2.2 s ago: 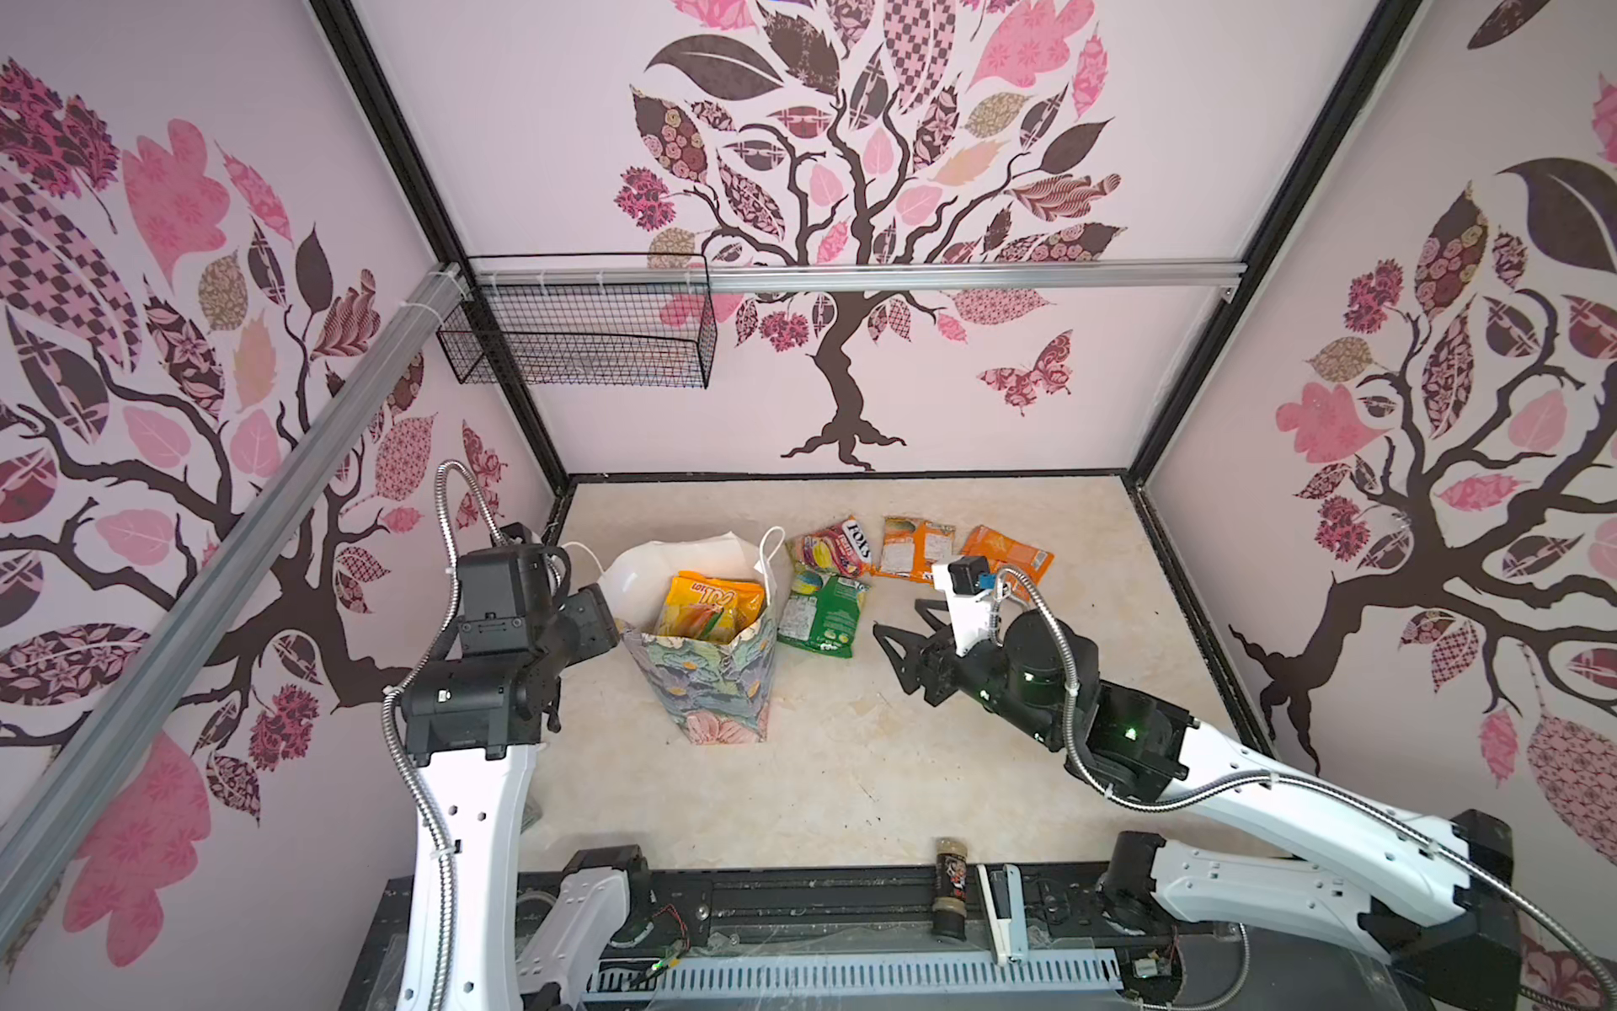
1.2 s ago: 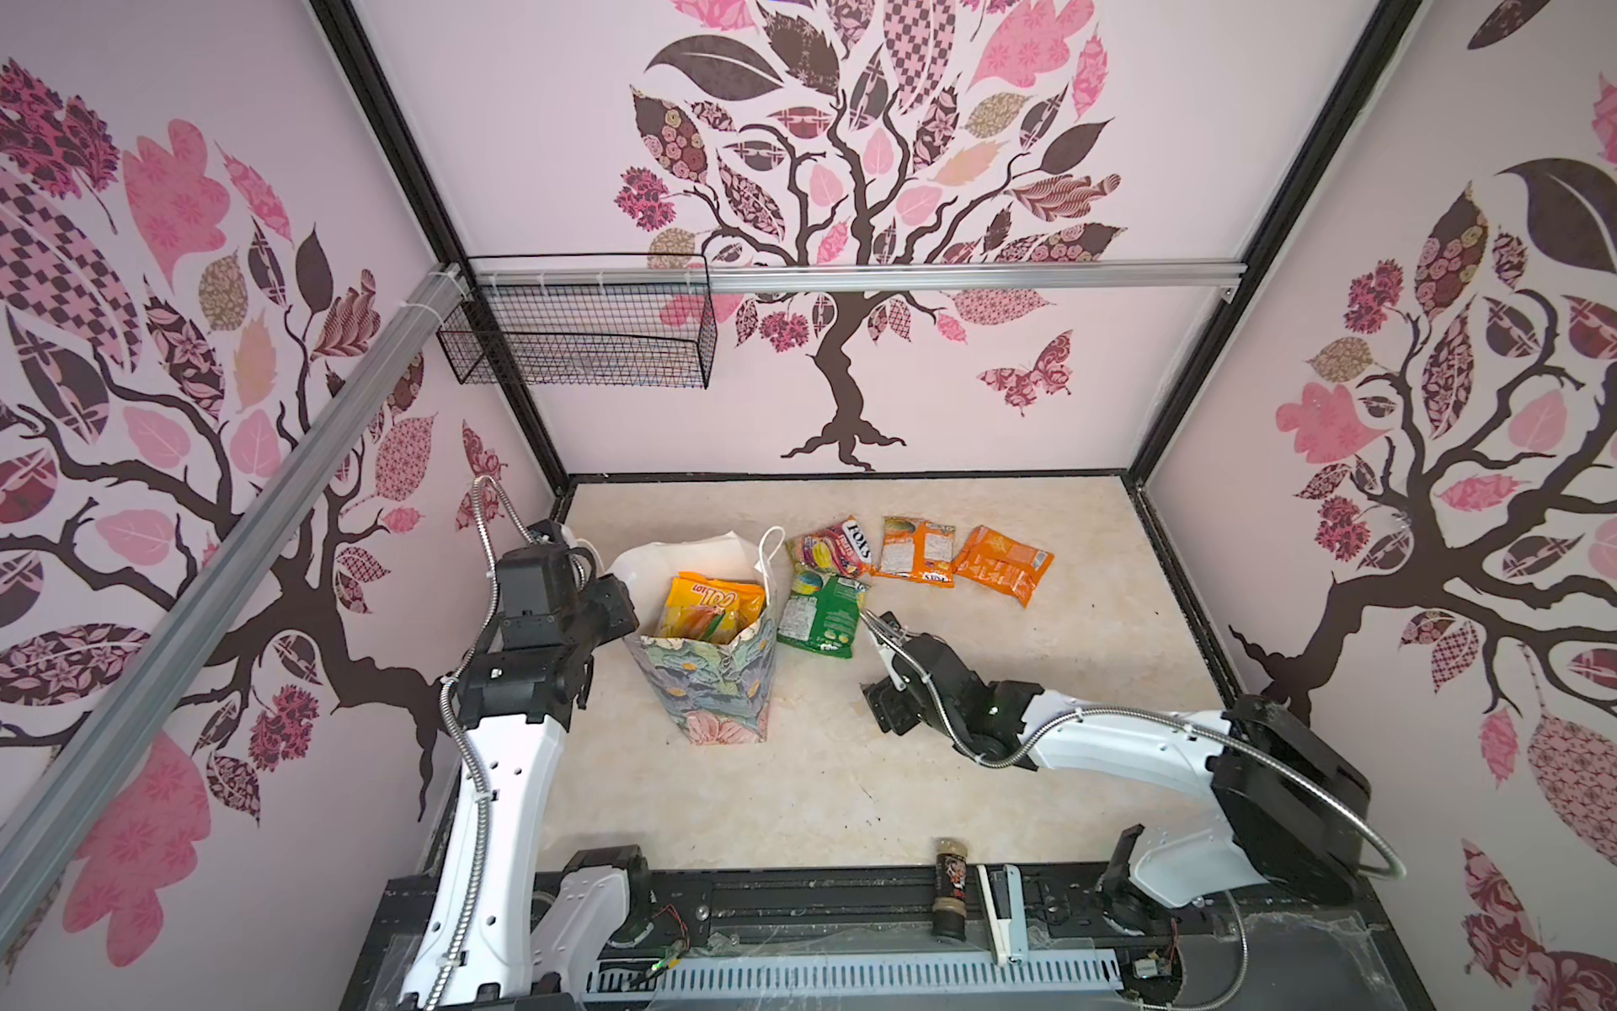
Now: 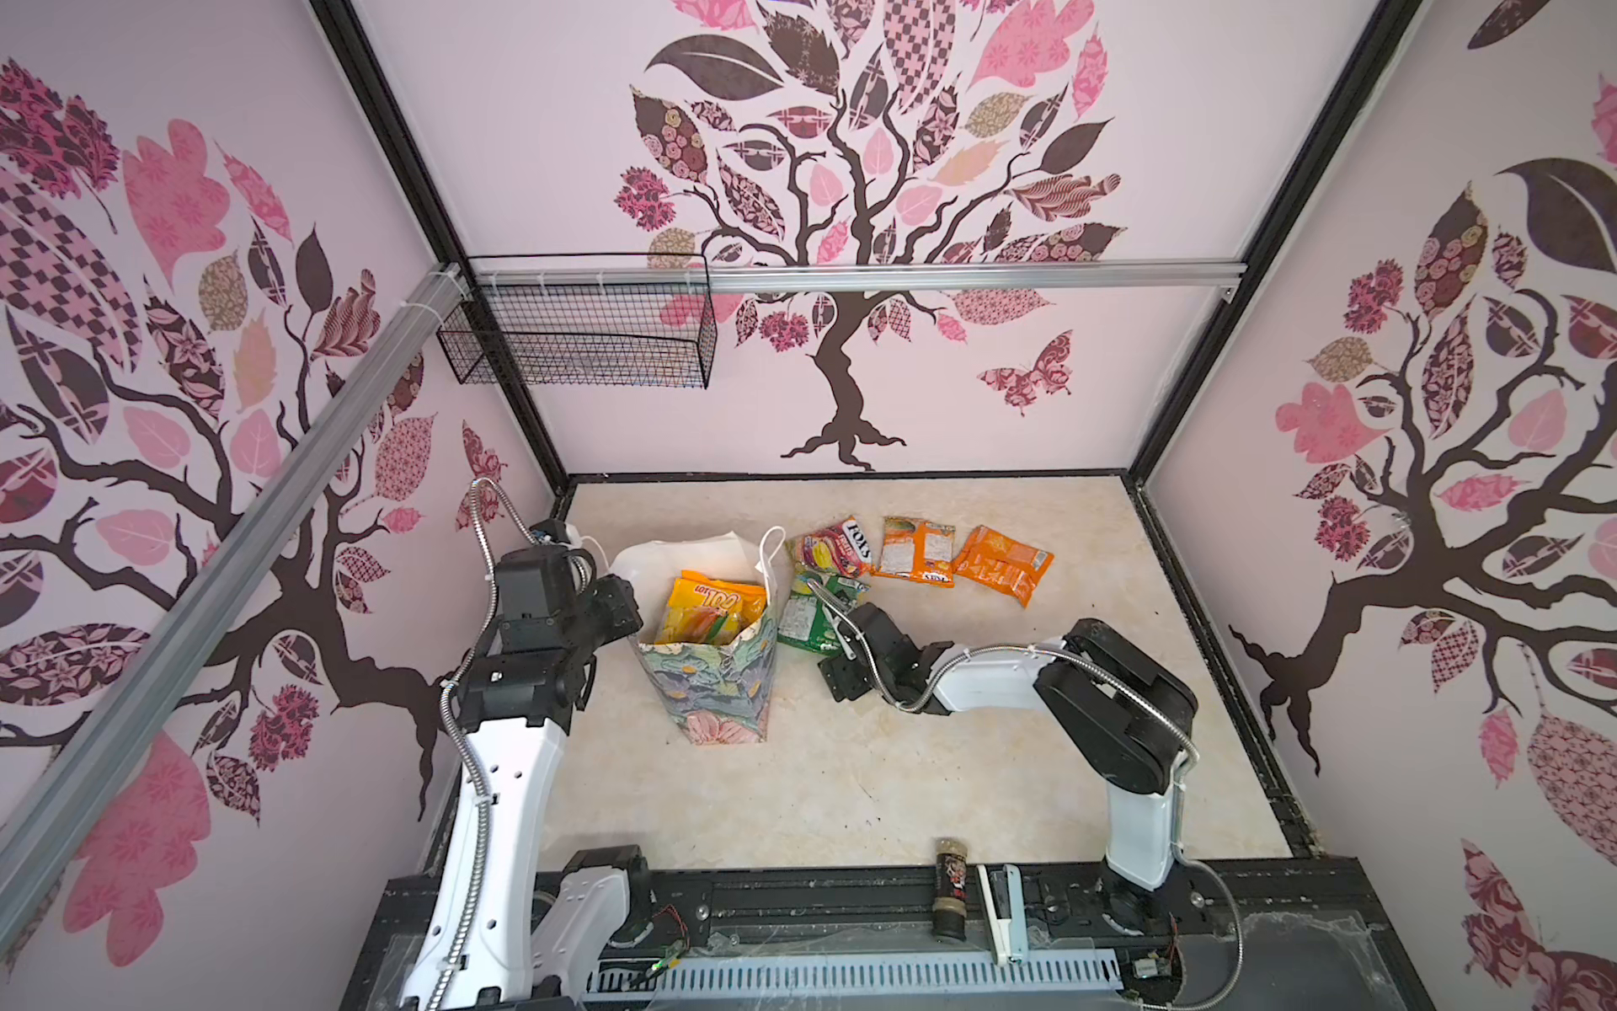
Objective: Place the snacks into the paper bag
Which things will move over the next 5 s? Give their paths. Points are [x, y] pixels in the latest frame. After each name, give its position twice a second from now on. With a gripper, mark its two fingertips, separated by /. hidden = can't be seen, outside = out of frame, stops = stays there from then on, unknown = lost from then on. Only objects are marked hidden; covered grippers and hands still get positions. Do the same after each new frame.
green snack packet: [821, 612] [819, 609] [819, 609] [819, 609] [837, 616] [854, 602] [862, 591] [850, 555] [792, 544] [725, 541] [657, 538]
right gripper: [819, 660]/[849, 642] [821, 647]/[849, 632] [827, 645]/[846, 634] [834, 642]/[844, 637] [852, 641]/[859, 636] [867, 622]/[874, 617] [875, 607]/[883, 602] [861, 576]/[868, 571] [805, 566]/[812, 561] [740, 562]/[747, 557] [675, 559]/[682, 554]

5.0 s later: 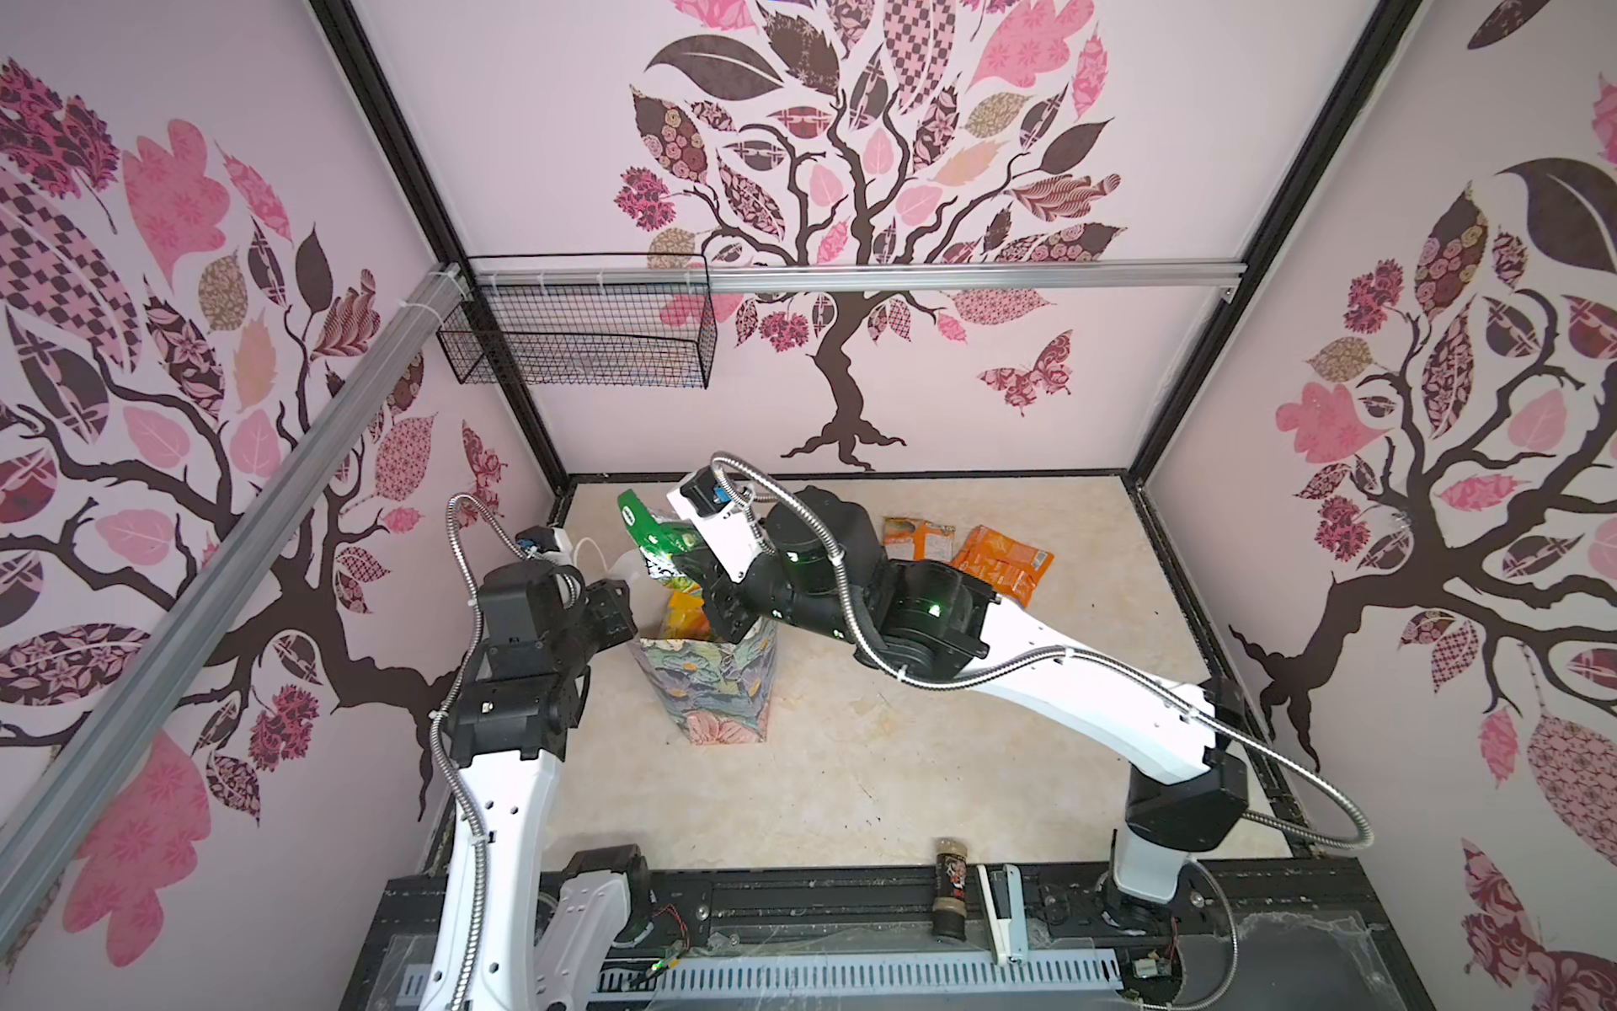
green snack packet: [657, 538] [666, 548] [678, 577] hidden hidden hidden [690, 609] stops
left gripper: [634, 612]/[637, 622] [632, 612]/[635, 622] [632, 612]/[634, 622] [632, 612]/[634, 622] [632, 611]/[634, 622] [635, 597]/[637, 617] [664, 571]/[666, 601] [716, 562]/[716, 588] [721, 589]/[717, 606] [717, 599]/[712, 614] [688, 596]/[687, 615]
right gripper: [675, 559]/[682, 554] [677, 579]/[686, 572] [677, 605]/[687, 598] [676, 617]/[693, 605] [672, 618]/[700, 602] [707, 603]/[741, 580] [790, 592]/[825, 565] [851, 613]/[884, 593] [884, 609]/[919, 591] [906, 604]/[945, 587] [912, 592]/[947, 577]

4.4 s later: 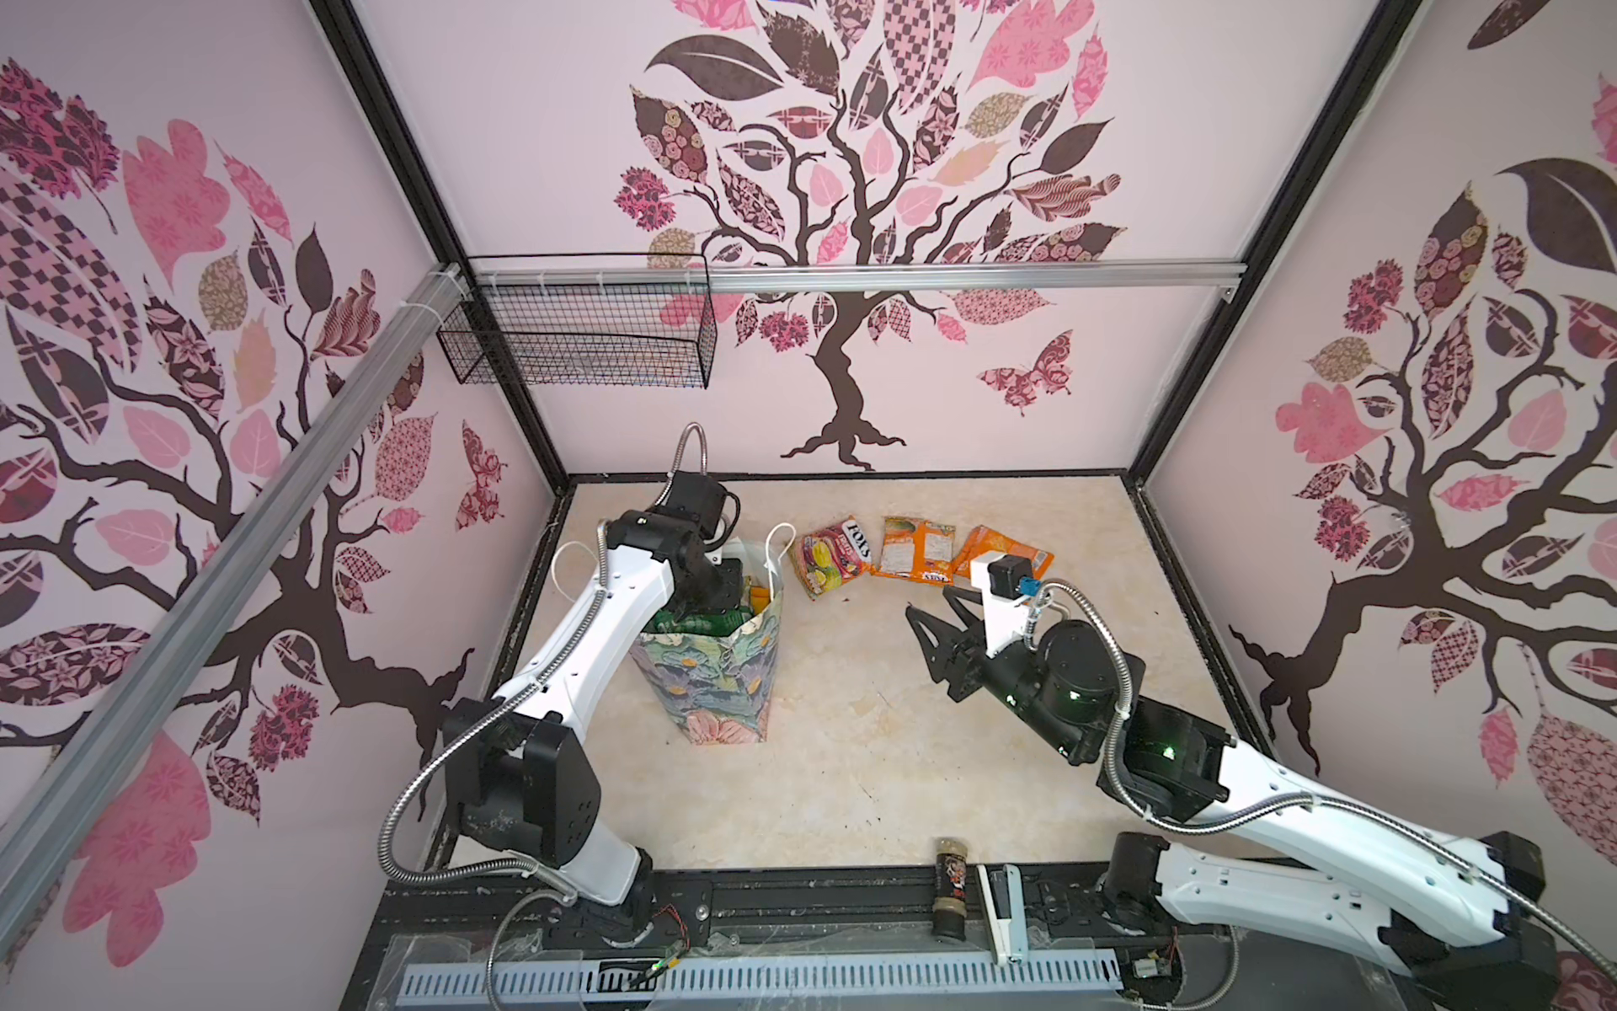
left gripper: [723, 599]/[717, 614] [694, 596]/[692, 615] [665, 594]/[667, 616] [637, 591]/[642, 617] [638, 577]/[643, 604] [645, 578]/[650, 604] stops
right gripper: [905, 607]/[945, 589] [910, 595]/[947, 579] [916, 583]/[948, 569] [922, 571]/[950, 559] [987, 566]/[992, 538] [994, 589]/[999, 564] [989, 594]/[996, 571] [990, 586]/[997, 569] [994, 578]/[1000, 571] [1001, 576]/[1006, 570] [1013, 574]/[1018, 569]

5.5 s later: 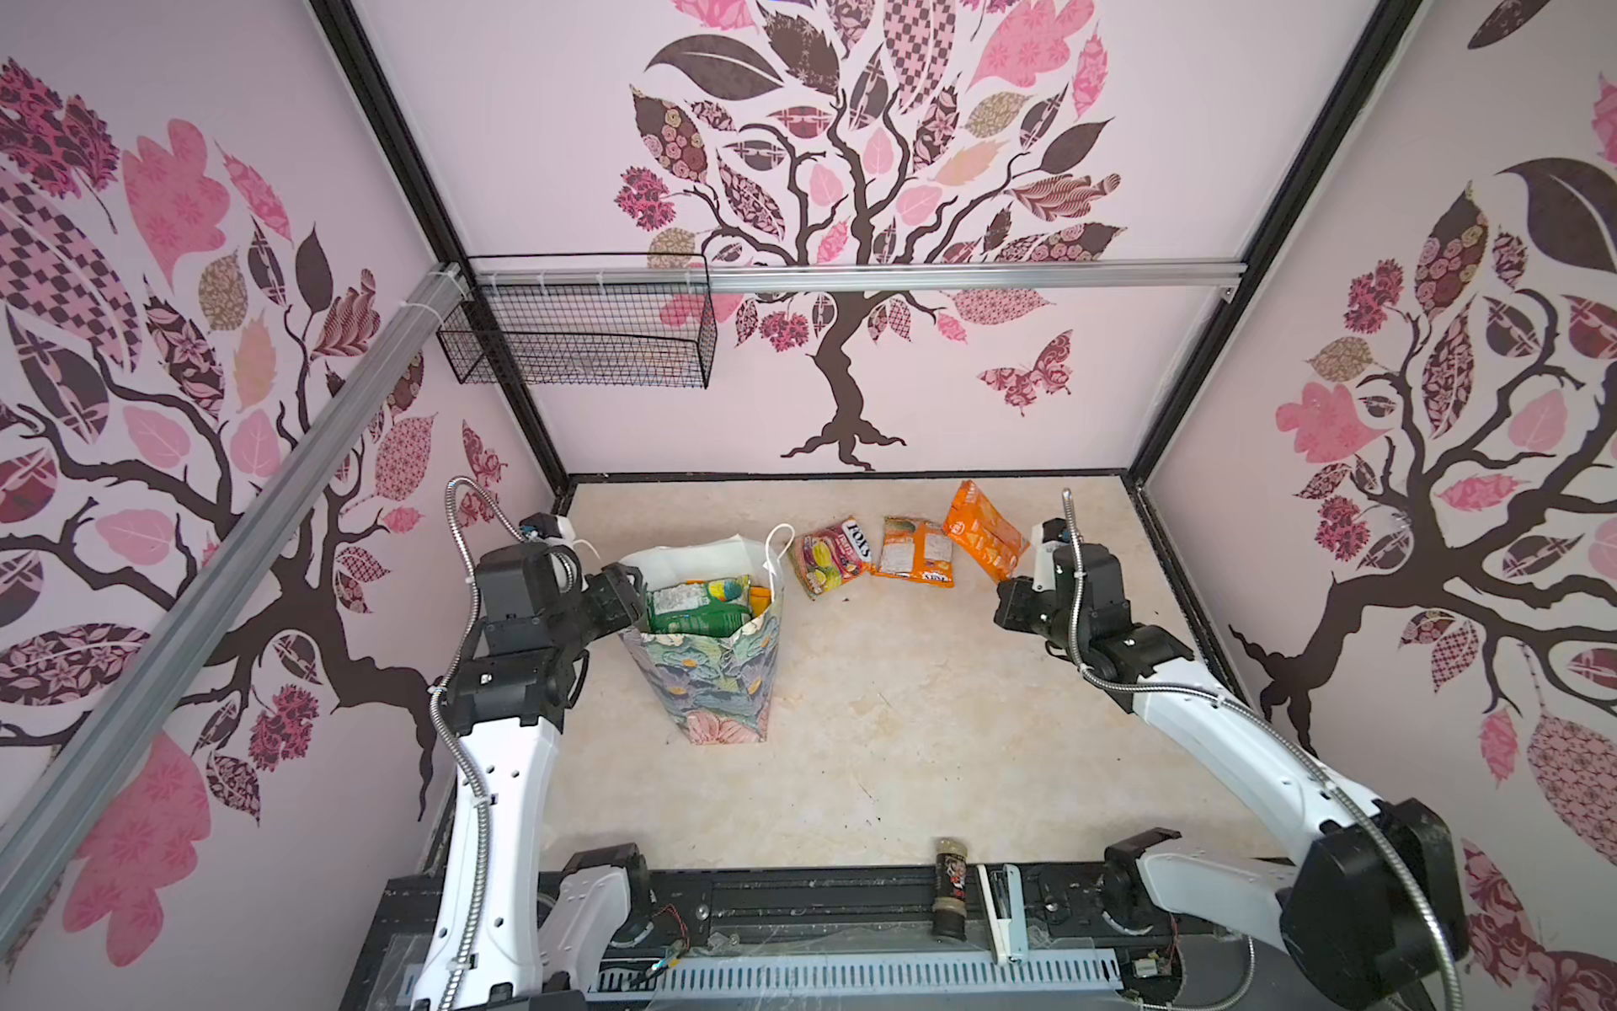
solid orange snack packet: [988, 533] [958, 533] [941, 531] [881, 512] [808, 476] [728, 486] [679, 521] [682, 535] [689, 552] [693, 581] [699, 600]
right gripper: [998, 584]/[1006, 579] [965, 591]/[973, 586] [919, 582]/[929, 577] [853, 570]/[864, 562] [781, 543]/[791, 536] [703, 557]/[713, 549] [660, 590]/[670, 582] [667, 605]/[681, 594] [672, 619]/[698, 599] [685, 618]/[717, 596] [768, 597]/[796, 580]

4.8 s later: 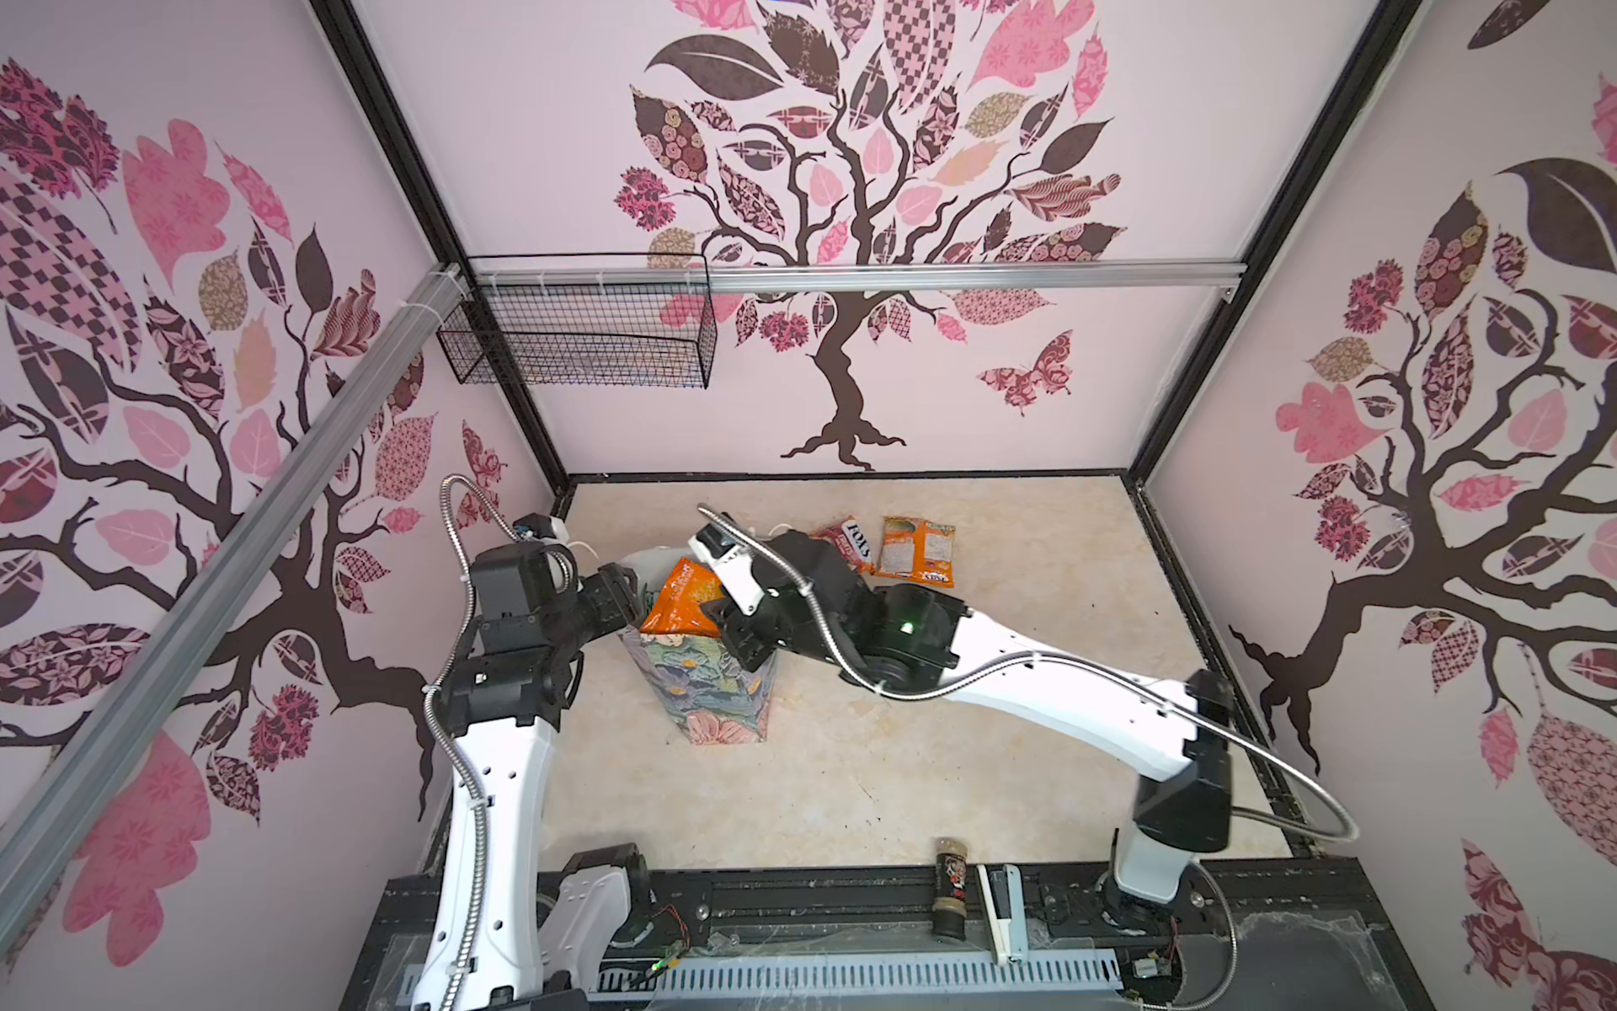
left gripper: [642, 584]/[647, 602] [700, 551]/[700, 581] [720, 561]/[718, 587] [725, 580]/[721, 600] [731, 592]/[724, 610] [687, 565]/[688, 587] [653, 574]/[658, 598] [647, 588]/[652, 610] stops
right gripper: [700, 609]/[730, 589] [869, 579]/[894, 566] [899, 587]/[924, 576] [905, 591]/[932, 581] [910, 591]/[936, 581] [915, 596]/[942, 585] [916, 602]/[942, 588] [909, 607]/[934, 590] [914, 592]/[935, 574] [920, 576]/[936, 557] [919, 571]/[931, 556]

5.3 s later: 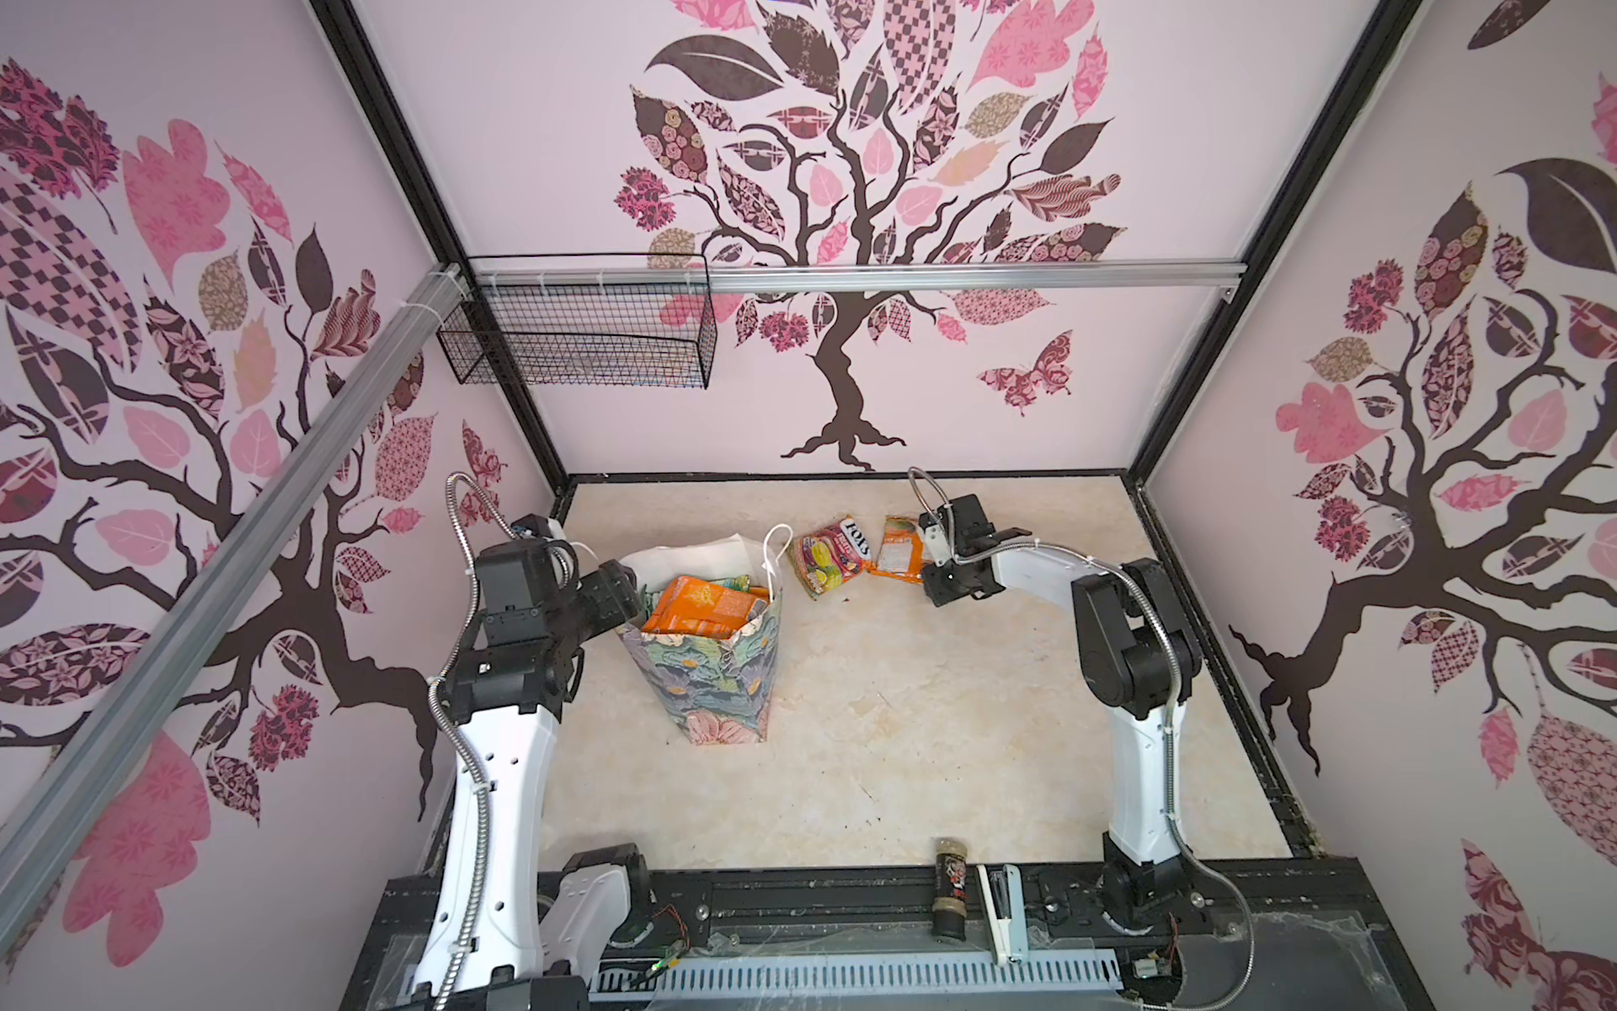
orange and white Fox's candy bag: [912, 551] [910, 551] [918, 556] [931, 560] [940, 561] [946, 561] [946, 557] [927, 543] [886, 507] [832, 464] [707, 518]
right gripper: [922, 569]/[930, 559] [923, 569]/[928, 562] [931, 573]/[936, 565] [940, 570]/[945, 562] [946, 567]/[951, 559] [949, 563]/[954, 555] [946, 557]/[951, 549] [931, 541]/[937, 534] [893, 505]/[898, 497] [837, 464]/[843, 456] [712, 516]/[720, 508]

